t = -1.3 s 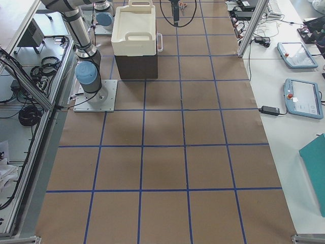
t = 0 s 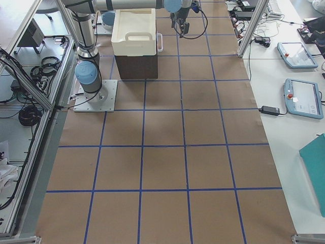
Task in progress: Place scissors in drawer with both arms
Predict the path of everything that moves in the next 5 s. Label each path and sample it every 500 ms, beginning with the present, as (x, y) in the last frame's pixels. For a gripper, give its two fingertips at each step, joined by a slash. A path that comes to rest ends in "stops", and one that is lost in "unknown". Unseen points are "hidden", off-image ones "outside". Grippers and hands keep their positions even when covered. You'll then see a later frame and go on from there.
wooden drawer with white handle: (146, 45) (146, 45) (146, 45) (146, 45) (146, 45) (146, 45) (146, 45) (147, 45) (150, 45) (155, 45) (160, 45)
robot's left gripper: outside outside outside (183, 1)/(174, 3) (185, 4)/(177, 5) (187, 6)/(178, 7) (187, 8)/(179, 9) (187, 9)/(179, 10) (186, 10)/(181, 11) stops
robot's right gripper: (173, 28)/(181, 38) (166, 32)/(177, 39) (164, 38)/(176, 43) (163, 41)/(172, 43) (162, 42)/(171, 44) (160, 43)/(169, 46) (158, 45)/(167, 48) (160, 47)/(168, 49) (164, 46)/(170, 48) (169, 45)/(176, 47) (175, 45)/(182, 47)

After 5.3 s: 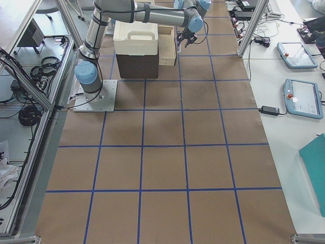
wooden drawer with white handle: (164, 46) (166, 46) (169, 46) stops
orange-handled scissors: hidden hidden hidden hidden hidden hidden (187, 2) (184, 8) (179, 20) (175, 29) (172, 35)
robot's left gripper: (186, 7)/(183, 7) (189, 2)/(186, 2) outside outside outside outside outside (186, 8)/(182, 9) (181, 19)/(177, 19) (175, 32)/(171, 32) (173, 38)/(169, 39)
robot's right gripper: (178, 46)/(185, 47) (182, 47)/(189, 48) (185, 47)/(192, 47) (186, 46)/(194, 47) (188, 36)/(201, 38) (186, 22)/(200, 27) (176, 19)/(182, 28) (174, 21)/(176, 30) (171, 16)/(172, 26) stops

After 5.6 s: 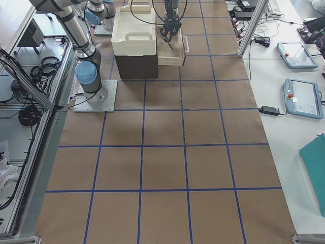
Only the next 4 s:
robot's left gripper: (170, 41)/(165, 42) (171, 41)/(164, 42) (177, 37)/(168, 38) (187, 15)/(180, 18) outside/(180, 2) outside outside outside outside

